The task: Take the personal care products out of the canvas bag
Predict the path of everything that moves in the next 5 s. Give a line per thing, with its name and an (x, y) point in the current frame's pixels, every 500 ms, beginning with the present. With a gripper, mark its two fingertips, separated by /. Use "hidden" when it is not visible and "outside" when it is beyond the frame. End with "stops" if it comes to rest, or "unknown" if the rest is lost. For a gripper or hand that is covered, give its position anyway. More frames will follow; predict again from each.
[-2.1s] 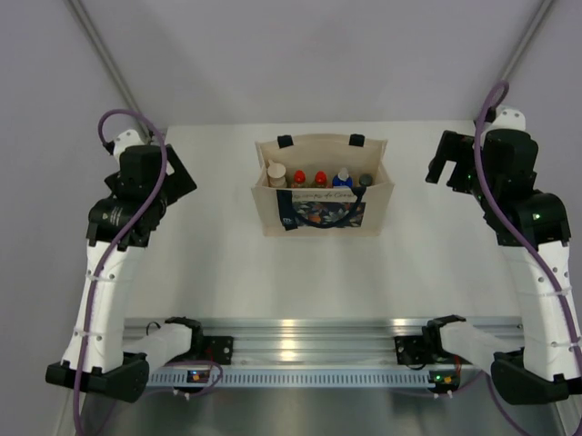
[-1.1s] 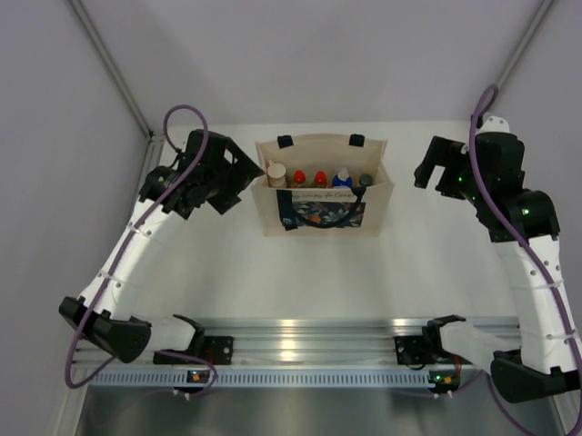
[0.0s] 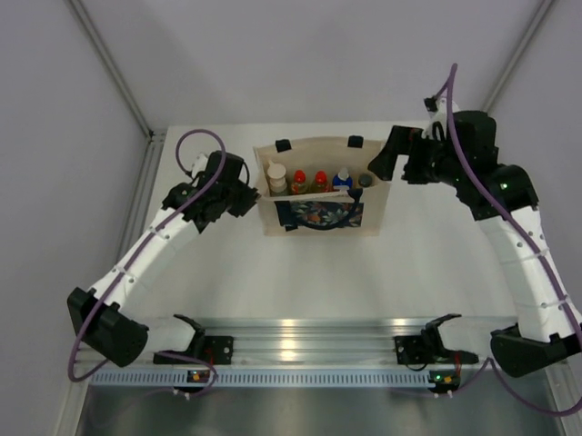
green bottle with beige pump: (279, 192) (279, 192) (280, 192) (280, 193) (281, 193) (281, 192) (283, 185) (293, 182) (313, 187) (350, 205) (377, 228)
robot's left gripper: (255, 201)/(258, 196) (257, 205)/(260, 199) (259, 210)/(261, 205) (257, 211)/(259, 206) stops
robot's right gripper: (370, 166)/(404, 167) (281, 174)/(311, 163) (268, 181)/(293, 168) (269, 183)/(289, 171) (271, 182)/(284, 173) (272, 179)/(285, 171) (273, 166)/(288, 157) (275, 153)/(291, 143) (295, 141)/(313, 131) (338, 160)/(357, 151) (381, 193)/(401, 186)

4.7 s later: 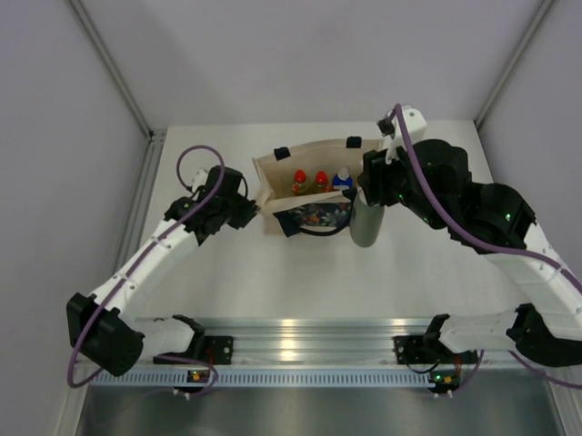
green bottle with beige pump: (367, 214) (386, 240) (390, 259) stops
robot's right gripper: (362, 176)/(382, 168) (385, 209)/(404, 204) (390, 236)/(408, 232) (384, 231)/(409, 226) (341, 162)/(371, 155) (291, 167)/(308, 160) (291, 177)/(305, 171) (296, 183)/(308, 177) (295, 180)/(306, 175) stops

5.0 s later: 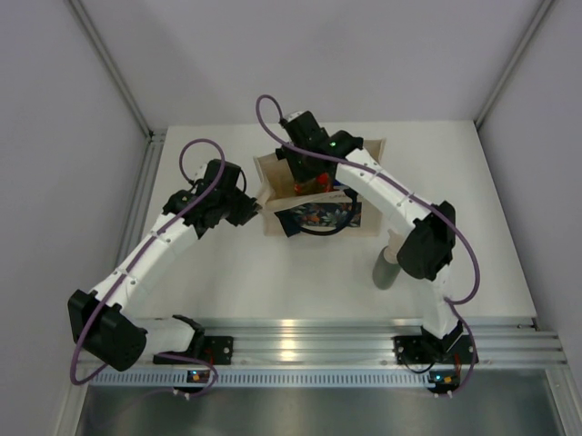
yellow bottle with red cap: (301, 193) (304, 181) (310, 172) (330, 174) (343, 190) (348, 236) (343, 259) (341, 263) stops
robot's right gripper: (297, 177)/(306, 174) (301, 160)/(310, 156) (308, 140)/(318, 136) (326, 129)/(337, 124) (344, 154)/(355, 148) (343, 213)/(351, 206) (340, 242)/(346, 236) (332, 241)/(347, 227) (310, 181)/(331, 172) (316, 175)/(332, 169) (315, 184)/(330, 177)

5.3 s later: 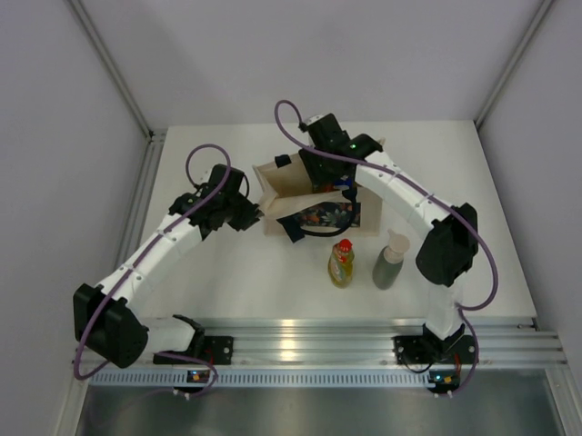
yellow bottle with red cap: (320, 195) (320, 195) (321, 193) (328, 181) (344, 165) (379, 156) (415, 159) (424, 208) (416, 223) stops
robot's right gripper: (316, 181)/(330, 175) (317, 180)/(328, 175) (317, 180)/(325, 176) (324, 160)/(332, 156) (344, 136)/(354, 132) (380, 122)/(391, 119) (429, 115)/(441, 114) (430, 189)/(440, 189) (420, 195)/(442, 197) (418, 158)/(435, 159) (329, 178)/(338, 176)

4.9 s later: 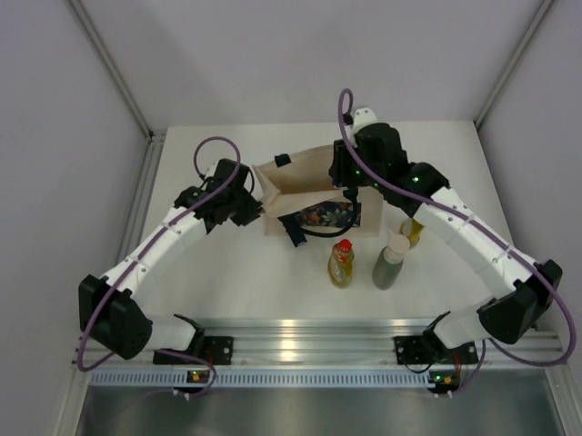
orange bottle with blue top: (341, 187) hidden (341, 187) (341, 187) (339, 186) (333, 179) (323, 169) (325, 161) (307, 187) (297, 265) (294, 283)
robot's right gripper: (333, 170)/(342, 168) (333, 197)/(343, 194) (344, 165)/(357, 163) (340, 174)/(352, 170) (342, 174)/(346, 173) (330, 157)/(335, 155) (320, 151)/(324, 148) (326, 139)/(331, 136) (309, 163)/(313, 158) (294, 251)/(296, 246) (296, 276)/(299, 265)

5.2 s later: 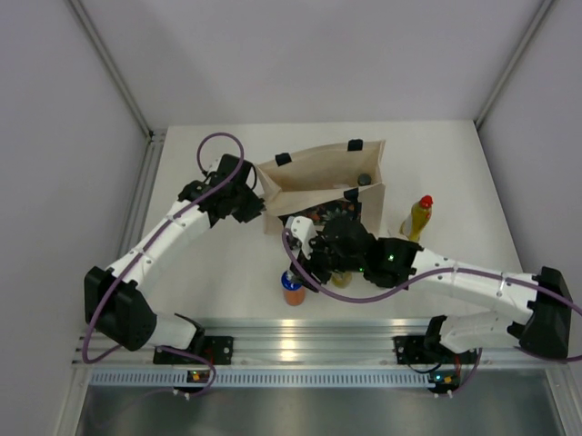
orange bottle with dark top: (339, 205) hidden hidden hidden hidden hidden hidden hidden hidden hidden (335, 174)
robot's right gripper: (292, 278)/(299, 258) (305, 184)/(322, 176) (320, 201)/(336, 196) (327, 197)/(342, 193) (334, 185)/(351, 180) (337, 198)/(354, 187) (341, 192)/(347, 186) (340, 189)/(344, 186) (343, 186)/(348, 184) (340, 172)/(344, 170) (334, 158)/(339, 155)

